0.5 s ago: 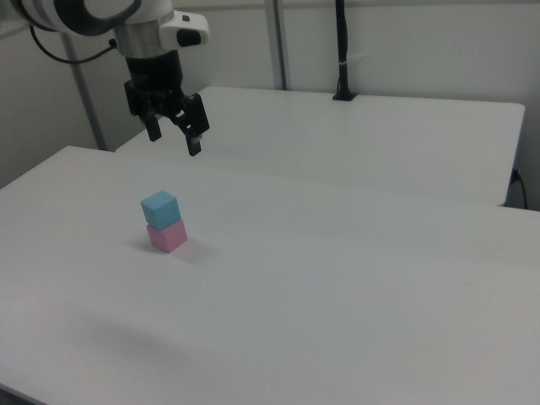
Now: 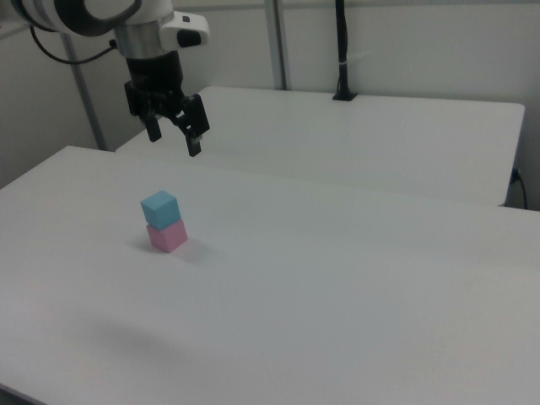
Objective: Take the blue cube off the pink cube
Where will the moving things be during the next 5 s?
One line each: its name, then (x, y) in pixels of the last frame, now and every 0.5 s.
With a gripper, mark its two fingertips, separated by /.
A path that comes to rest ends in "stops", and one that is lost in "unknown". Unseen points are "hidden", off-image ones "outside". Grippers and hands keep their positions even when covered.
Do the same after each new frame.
blue cube: (160, 210) (160, 210) (160, 210) (160, 210) (160, 210) (160, 210) (160, 210) (170, 197) (220, 234) (280, 287) (320, 322)
gripper: (197, 160)/(160, 147) (198, 161)/(161, 148) (209, 173)/(161, 168) (197, 189)/(161, 179) (169, 210)/(141, 198) (171, 222)/(146, 210) (170, 223)/(148, 212) (174, 206)/(157, 200) (231, 229)/(207, 225) (300, 290)/(269, 286) (345, 355)/(313, 349)

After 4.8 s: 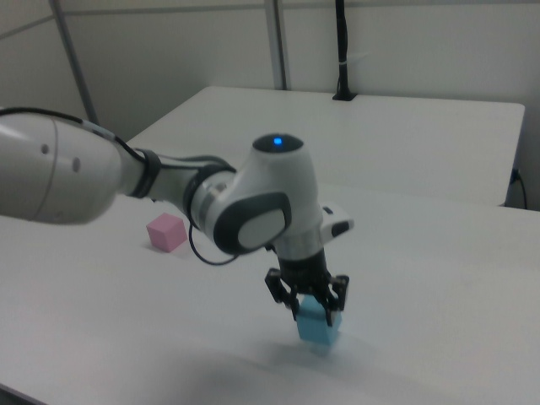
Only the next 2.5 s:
gripper: (339, 339)/(307, 334) (354, 359)/(312, 351) (349, 302)/(300, 287) (250, 193)/(216, 176) (176, 166)/(144, 151) (198, 153)/(160, 143)

